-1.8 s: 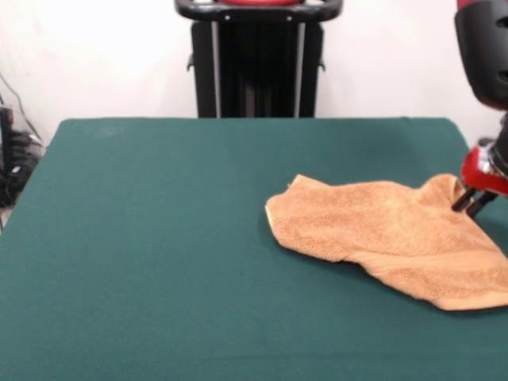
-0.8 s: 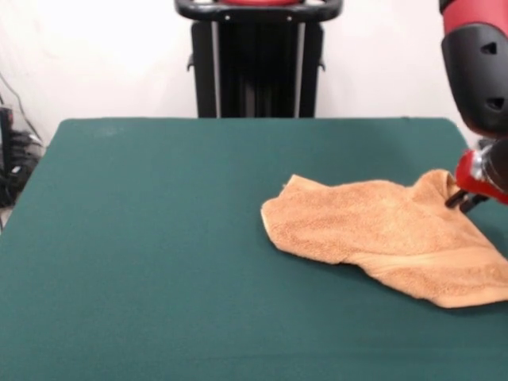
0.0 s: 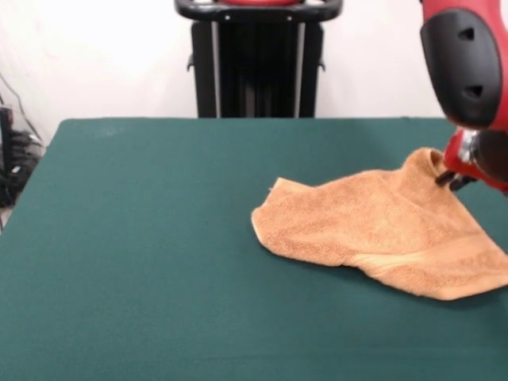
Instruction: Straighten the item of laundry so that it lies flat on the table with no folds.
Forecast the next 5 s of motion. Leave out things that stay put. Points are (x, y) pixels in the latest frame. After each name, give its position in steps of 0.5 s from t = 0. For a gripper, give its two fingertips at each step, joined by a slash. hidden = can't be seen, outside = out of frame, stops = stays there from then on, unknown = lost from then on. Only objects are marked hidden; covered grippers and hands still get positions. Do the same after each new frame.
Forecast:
orange towel: (387, 226) (397, 210) (385, 195) (373, 183) (350, 179) (328, 177) (313, 179) (294, 181) (286, 183) (287, 185) (287, 188)
gripper: (445, 193)/(445, 193) (450, 151)/(449, 151) (425, 129)/(425, 129) (397, 115)/(396, 115) (357, 110)/(356, 110) (325, 106)/(325, 105) (301, 109)/(301, 109) (266, 115)/(266, 115) (254, 117)/(253, 117) (260, 120)/(259, 120) (277, 124)/(254, 116)

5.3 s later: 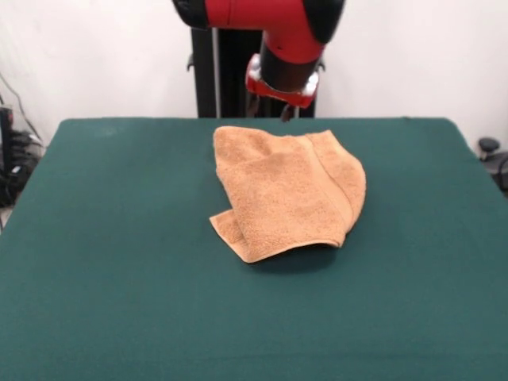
gripper: (280, 122)/(257, 115) (302, 130)/(279, 124) (338, 168)/(316, 163) (339, 168)/(317, 162) (350, 174)/(327, 167) (368, 178)/(344, 172) (388, 176)/(364, 170) (411, 180)/(387, 175) stops

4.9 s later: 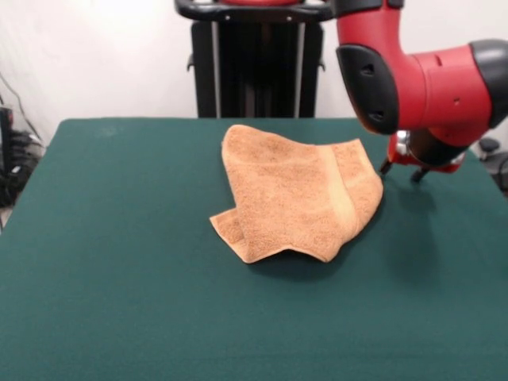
orange towel: (294, 193) (294, 193) (294, 193) (294, 193) (295, 193) (295, 194) (295, 194) (302, 198) stops
gripper: (411, 181)/(387, 176) (415, 173)/(390, 167) (416, 162)/(391, 156) (391, 166)/(365, 159) (378, 185)/(352, 177) (379, 211)/(353, 205) (379, 211)/(353, 204) (375, 209)/(369, 208) (373, 209)/(372, 209) (372, 207)/(372, 207) (360, 179)/(359, 179)

